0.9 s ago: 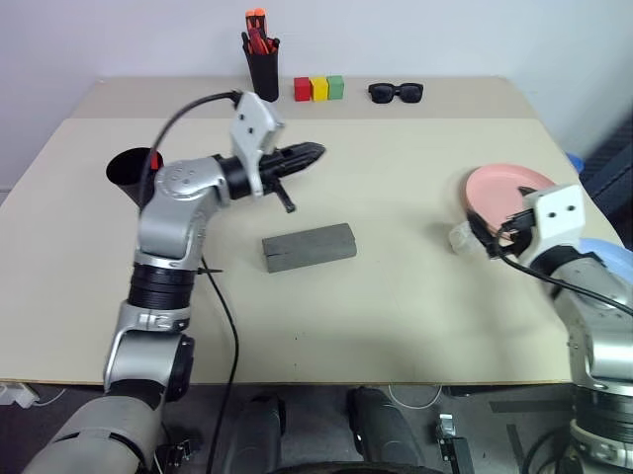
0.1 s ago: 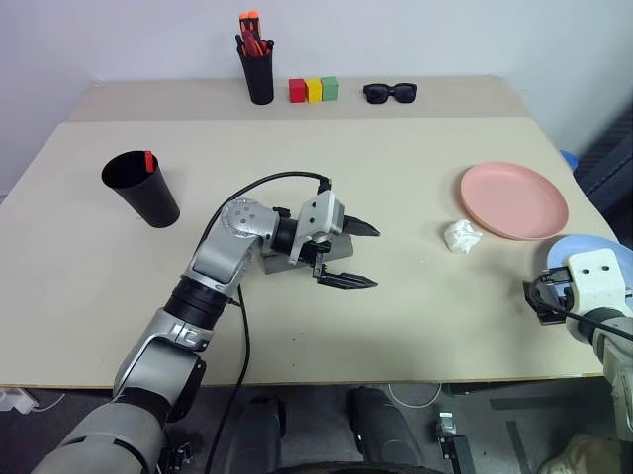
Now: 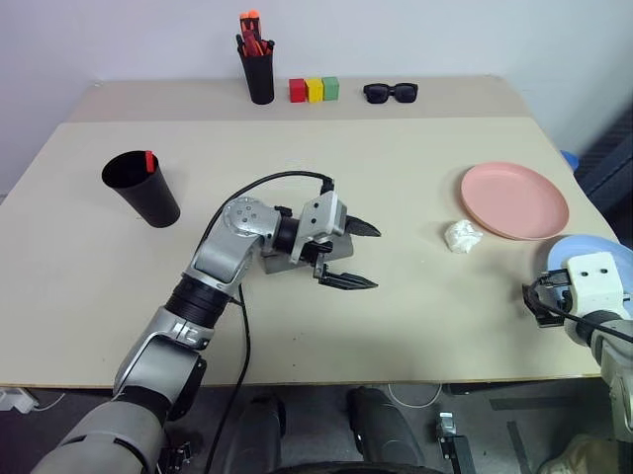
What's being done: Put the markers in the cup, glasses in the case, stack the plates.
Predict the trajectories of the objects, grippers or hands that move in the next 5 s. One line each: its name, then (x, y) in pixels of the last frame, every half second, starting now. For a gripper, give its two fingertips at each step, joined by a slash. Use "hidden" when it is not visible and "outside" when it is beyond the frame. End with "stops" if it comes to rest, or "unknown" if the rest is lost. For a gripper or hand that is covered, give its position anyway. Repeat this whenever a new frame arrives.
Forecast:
blue plate: (605, 276) (612, 273) (607, 255) (554, 175) (528, 176) (525, 186) (523, 193) stops
crumpled white tissue: (463, 236) (463, 236) (463, 236) (463, 236) (463, 236) (463, 236) (463, 236) (462, 236) (460, 233) (468, 210) (497, 173)
left gripper: (382, 235)/(379, 285) (380, 232)/(377, 283) (377, 228)/(374, 279) (370, 222)/(371, 273) (352, 220)/(358, 270) (352, 219)/(359, 268) (354, 218)/(362, 266) (353, 215)/(364, 263) (348, 211)/(361, 257) (339, 205)/(355, 249) (330, 197)/(351, 239)
right gripper: (556, 289)/(583, 267) (565, 281)/(580, 267) (563, 260)/(569, 254) (513, 190)/(518, 184) (496, 186)/(500, 181) (481, 207)/(504, 195) (465, 230)/(512, 208) (450, 243)/(505, 217) (436, 241)/(476, 217) (457, 214)/(475, 205) (491, 176)/(507, 168)

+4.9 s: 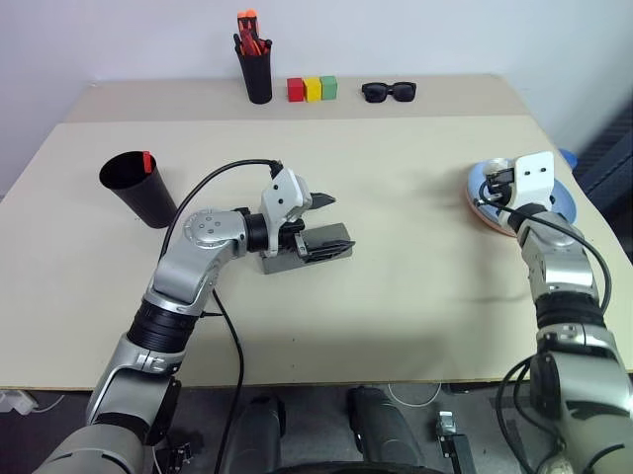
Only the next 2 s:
crumpled white tissue: (498, 171) (492, 180) stops
left gripper: (336, 199)/(356, 242) (307, 187)/(331, 226) (234, 220)/(271, 252) (200, 248)/(239, 277) (189, 258)/(230, 285)
right gripper: (491, 176)/(507, 168) (492, 179)/(506, 171) (448, 229)/(486, 209) (470, 281)/(507, 261) (481, 301)/(517, 280)

